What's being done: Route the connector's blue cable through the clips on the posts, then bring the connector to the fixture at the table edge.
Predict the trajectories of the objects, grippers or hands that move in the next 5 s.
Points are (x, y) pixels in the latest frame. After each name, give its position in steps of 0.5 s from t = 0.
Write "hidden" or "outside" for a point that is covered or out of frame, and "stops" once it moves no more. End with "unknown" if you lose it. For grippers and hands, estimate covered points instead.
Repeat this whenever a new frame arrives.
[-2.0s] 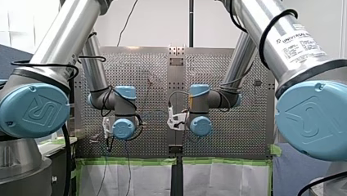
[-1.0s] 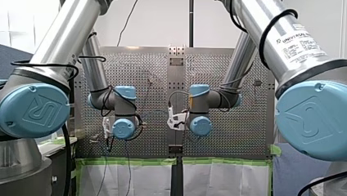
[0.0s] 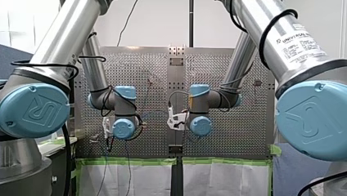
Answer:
blue cable with connector: (136, 129) (136, 129) (136, 129) (136, 129) (136, 129) (136, 129) (136, 130) (135, 133) (135, 133) (135, 125) (136, 116)
robot's left gripper: (136, 120) (136, 120) (136, 120) (136, 120) (136, 120) (136, 120) (136, 120) (137, 129) (136, 129) (135, 118) (138, 101)
robot's right gripper: (186, 115) (186, 115) (186, 115) (186, 115) (186, 115) (186, 121) (186, 122) (186, 122) (187, 121) (185, 102) (184, 88)

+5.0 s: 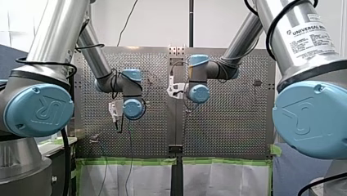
blue cable with connector: (137, 116) (133, 110) (130, 107) (129, 106) (130, 105) (129, 105) (129, 105) (130, 105) (131, 105) stops
robot's left gripper: (138, 102) (134, 87) (132, 84) (132, 83) (133, 81) (134, 83) (133, 82) (134, 85) (134, 82) (135, 82) (136, 84)
robot's right gripper: (184, 89) (185, 86) (187, 84) (185, 81) (187, 81) (189, 81) (189, 82) (190, 82) (191, 82) stops

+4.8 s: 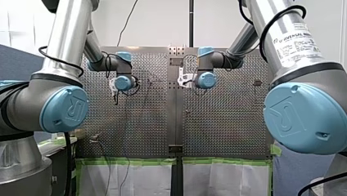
blue cable with connector: (133, 104) (133, 104) (134, 104) (134, 103) (135, 104) (138, 105) (143, 106) stops
robot's left gripper: (136, 82) (136, 84) (136, 83) (136, 83) (136, 86) (139, 86) (139, 86) (139, 87) (141, 80) stops

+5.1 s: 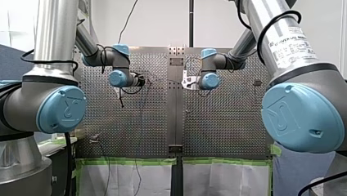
robot's left gripper: (143, 81) (146, 80) (148, 80) (148, 80) (151, 79) (158, 78) (167, 74) (164, 81) (161, 82) (160, 80) (162, 83)

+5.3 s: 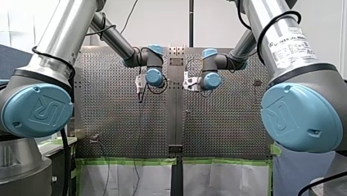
blue cable with connector: (145, 105) (145, 105) (145, 105) (145, 105) (145, 106) (145, 107) (146, 108) (146, 109) (146, 110) stops
robot's left gripper: (161, 83) (161, 82) (161, 82) (161, 82) (161, 85) (164, 92) (166, 95) (166, 100) (170, 107) (172, 109) (172, 111)
robot's right gripper: (196, 87) (196, 87) (196, 87) (196, 88) (196, 90) (197, 95) (200, 101) (202, 104) (203, 108) (204, 111) (208, 114)

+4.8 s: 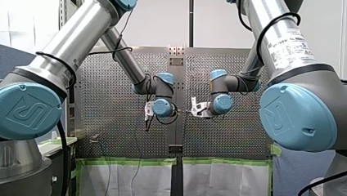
robot's left gripper: (173, 111) (172, 111) (172, 114) (172, 113) (173, 113) (174, 111) (177, 113) (177, 113) (179, 115) (177, 114) (177, 113)
robot's right gripper: (206, 113) (211, 117) (214, 117) (213, 115) (216, 115) (218, 119) (220, 118) (223, 117) (223, 116) stops

